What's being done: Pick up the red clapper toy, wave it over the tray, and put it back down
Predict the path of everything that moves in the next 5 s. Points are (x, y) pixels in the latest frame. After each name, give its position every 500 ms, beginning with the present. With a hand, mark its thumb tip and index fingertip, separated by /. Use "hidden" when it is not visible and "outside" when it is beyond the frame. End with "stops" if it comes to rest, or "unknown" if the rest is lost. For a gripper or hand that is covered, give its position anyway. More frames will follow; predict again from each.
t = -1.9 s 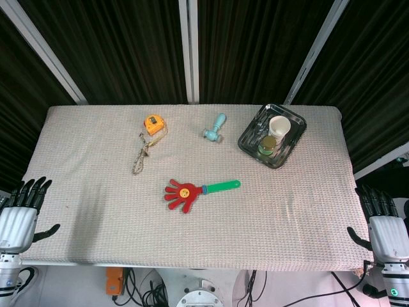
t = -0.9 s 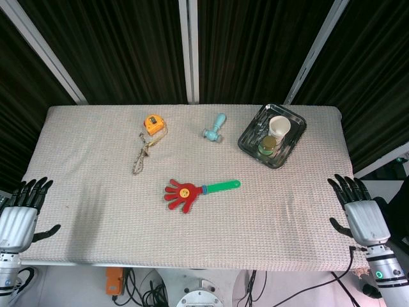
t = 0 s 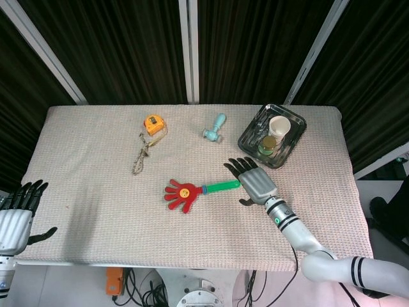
red hand-shaped clapper toy with green handle: (198, 191) (198, 191) (198, 191) (198, 191) (198, 191) (200, 191) (205, 187) (209, 183) (212, 179) (216, 166) (221, 168)
left robot hand: (56, 228)/(48, 184) (52, 230)/(43, 185) (50, 228)/(41, 184) (45, 229)/(35, 184) (42, 231)/(31, 186) (43, 232)/(32, 187) (47, 232)/(37, 187) (50, 231)/(40, 186) (51, 230)/(42, 184) (54, 227)/(46, 182) (56, 227)/(48, 182)
right robot hand: (240, 200)/(224, 164) (217, 200)/(201, 167) (204, 198)/(193, 173) (203, 197)/(193, 177) (200, 196)/(194, 182) (202, 194)/(198, 184) (207, 190)/(204, 181) (211, 185)/(208, 177) (213, 182)/(211, 173) (220, 172)/(220, 160) (225, 176)/(225, 163)

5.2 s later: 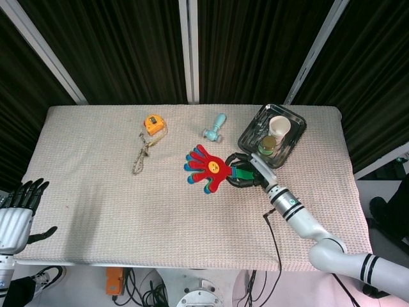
red hand-shaped clapper toy with green handle: (223, 169) (242, 174) (245, 160) (261, 138) (263, 142) (254, 160) (258, 154) (250, 149) (244, 161) (250, 167) (221, 172)
right robot hand: (228, 178)/(226, 164) (244, 178)/(239, 168) (248, 169)/(245, 154) (258, 159)/(259, 141) (257, 160)/(259, 146) (256, 165)/(254, 153) (259, 162)/(258, 149) (254, 160)/(255, 144) (248, 167)/(248, 153) (251, 172)/(249, 161) (223, 177)/(222, 167)

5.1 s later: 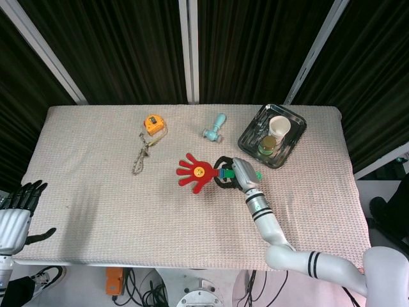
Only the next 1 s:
red hand-shaped clapper toy with green handle: (214, 173) (203, 183) (204, 194)
left robot hand: (56, 228)/(47, 184) (50, 231)/(39, 185) (50, 230)/(40, 185)
right robot hand: (215, 178)/(215, 168) (203, 188)/(204, 177) (217, 189)/(213, 146)

